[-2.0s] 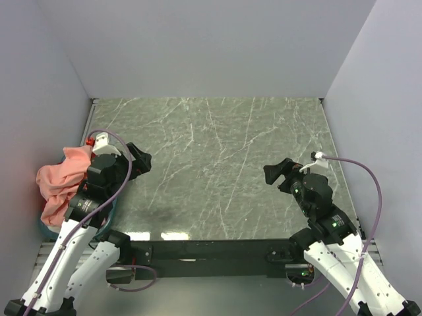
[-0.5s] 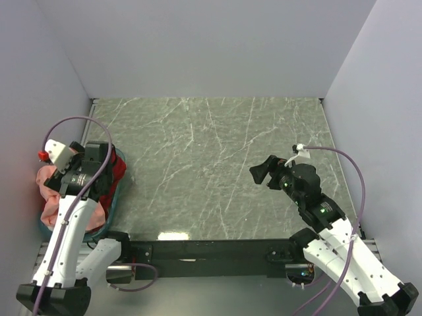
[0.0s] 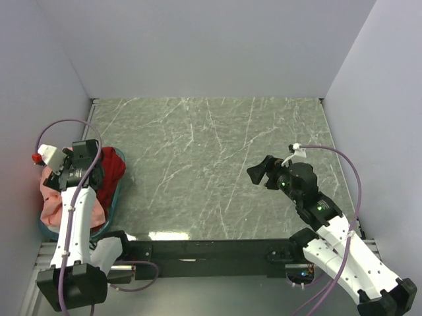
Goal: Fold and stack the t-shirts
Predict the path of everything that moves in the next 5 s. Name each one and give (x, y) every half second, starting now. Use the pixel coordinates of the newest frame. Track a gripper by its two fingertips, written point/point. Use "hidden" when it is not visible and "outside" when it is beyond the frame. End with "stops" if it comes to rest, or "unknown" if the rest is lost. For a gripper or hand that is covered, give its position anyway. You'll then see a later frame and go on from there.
salmon pink t-shirt: (71, 188) (72, 182) (82, 149) (163, 100) (213, 164) (214, 170) (214, 171) (214, 171) (214, 171) (214, 169) (219, 143)
robot's left gripper: (63, 189)/(73, 170) (60, 154)/(61, 153) (72, 91)/(73, 91) (150, 69)/(150, 69) (189, 135)/(201, 133) (177, 167)/(189, 163) (196, 147)/(206, 145) (204, 153)/(207, 153) (201, 154)/(201, 154) (194, 141)/(194, 141) (163, 95)/(163, 95)
robot's right gripper: (248, 169)/(265, 172) (247, 169)/(264, 172) (248, 157)/(265, 160) (251, 149)/(267, 151) (251, 159)/(266, 162) (243, 175)/(255, 179) (240, 172)/(252, 176) (239, 176)/(250, 180) (240, 171)/(245, 173) (245, 166)/(245, 166) (272, 116)/(272, 116)

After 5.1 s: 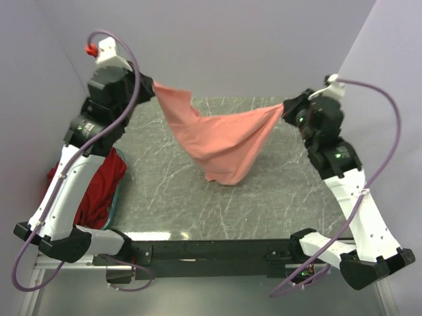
salmon pink t-shirt: (221, 135) (227, 115) (217, 104) (219, 88) (205, 123) (208, 147) stops
robot's left gripper: (151, 78)/(151, 78) (122, 57)/(122, 57) (113, 28)/(113, 28) outside (130, 130)/(131, 130) (138, 184)/(145, 175) (142, 191)/(149, 181) (145, 193)/(153, 184) (145, 196)/(154, 186) (149, 180)/(149, 180) (138, 175)/(138, 175)
robot's right gripper: (286, 101)/(286, 101) (321, 72)/(321, 72) (319, 50)/(319, 50) (323, 17)/(323, 17) (284, 145)/(291, 150) (271, 176)/(282, 185) (280, 169)/(292, 179) (286, 167)/(296, 177) (284, 165)/(294, 175) (284, 167)/(294, 177) (280, 169)/(289, 178)

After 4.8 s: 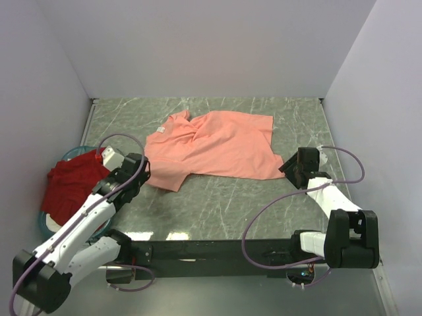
salmon pink t-shirt: (209, 147) (208, 151) (208, 151) (208, 151) (208, 151) (208, 150) (208, 150) (206, 144) (196, 131) (194, 120) (197, 130)
robot's left gripper: (141, 172)/(141, 172) (136, 175)/(136, 175) (137, 175)/(137, 175) (137, 174)/(137, 174) (135, 171)/(135, 171) (136, 171)/(136, 171) (135, 168)/(135, 168) (128, 150)/(128, 150) (109, 87)/(109, 87) (84, 49)/(84, 49) (70, 22)/(70, 22)
robot's right gripper: (282, 169)/(291, 179) (280, 169)/(288, 178) (279, 180)/(287, 188) (282, 183)/(282, 183) (280, 173)/(289, 183) (278, 178)/(285, 184) (283, 178)/(283, 178) (290, 165)/(290, 165) (305, 127)/(305, 127) (334, 93)/(334, 93) (349, 66)/(349, 66)

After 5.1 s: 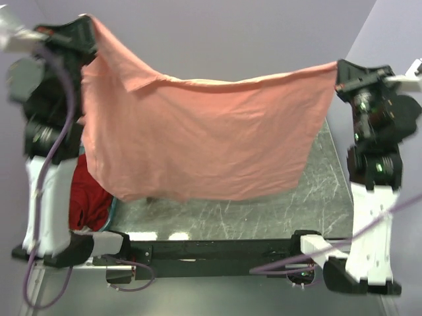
salmon pink t-shirt: (198, 132) (203, 129) (206, 125) (205, 140) (204, 148) (206, 144) (206, 142) stops
robot's left gripper: (90, 15)/(90, 15) outside (114, 50)/(114, 50) (136, 162)/(136, 162) (139, 180)/(139, 180) (139, 163)/(139, 163) (140, 153)/(140, 153) (137, 151)/(137, 151) (140, 145)/(140, 145) (141, 142)/(141, 142) (137, 139)/(144, 129)
robot's right gripper: (340, 59)/(340, 59) (326, 16)/(326, 16) (309, 87)/(309, 87) (286, 158)/(286, 158) (291, 176)/(291, 176) (290, 162)/(290, 162) (287, 154)/(287, 154) (285, 149)/(285, 149) (285, 145)/(285, 145) (283, 144)/(283, 144) (279, 141)/(286, 149)

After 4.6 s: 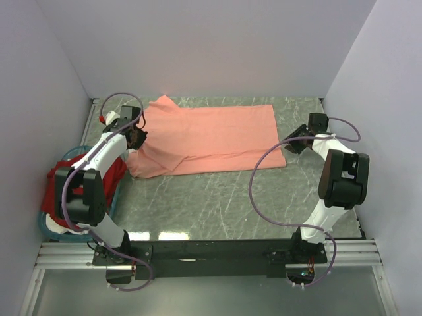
salmon pink t-shirt: (206, 139) (206, 139) (206, 139) (206, 139) (209, 141) (217, 146) (225, 153) stops
robot's left gripper: (141, 142)/(141, 141) (138, 136)/(146, 127) (155, 153)/(161, 146) (163, 161)/(167, 158) (165, 165)/(169, 161) (176, 170)/(180, 166) (182, 180)/(187, 175) (162, 177)/(169, 168) (154, 187)/(157, 183) (154, 191)/(157, 188) (154, 191)/(157, 187)
robot's right gripper: (282, 142)/(285, 147) (274, 145)/(281, 152) (268, 154)/(275, 160) (267, 154)/(272, 159) (273, 161)/(278, 166) (286, 168)/(290, 173) (294, 181)/(298, 187) (250, 164)/(257, 167) (190, 170)/(197, 168) (179, 182)/(186, 178) (182, 189)/(189, 184)

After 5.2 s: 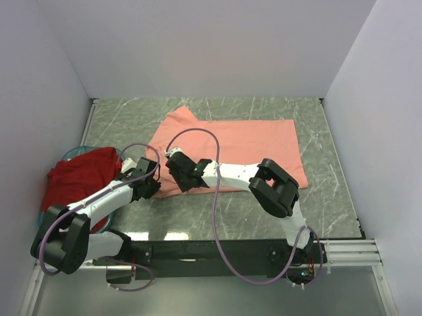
robot's left gripper: (154, 191)/(157, 187) (154, 191)/(157, 187) (154, 181)/(159, 177) (157, 167)/(164, 161) (159, 161)/(166, 155) (161, 160)/(168, 155) (163, 158)/(166, 156) (162, 160)/(166, 157) (161, 160)/(165, 157) (163, 158)/(163, 158) (164, 157)/(164, 157)
robot's right gripper: (183, 186)/(187, 183) (187, 182)/(187, 182) (191, 173)/(191, 173) (195, 162)/(195, 162) (195, 162)/(195, 162) (198, 170)/(198, 170) (197, 168)/(197, 168) (192, 166)/(196, 165) (192, 170)/(197, 169) (194, 171)/(199, 170) (196, 172)/(196, 172)

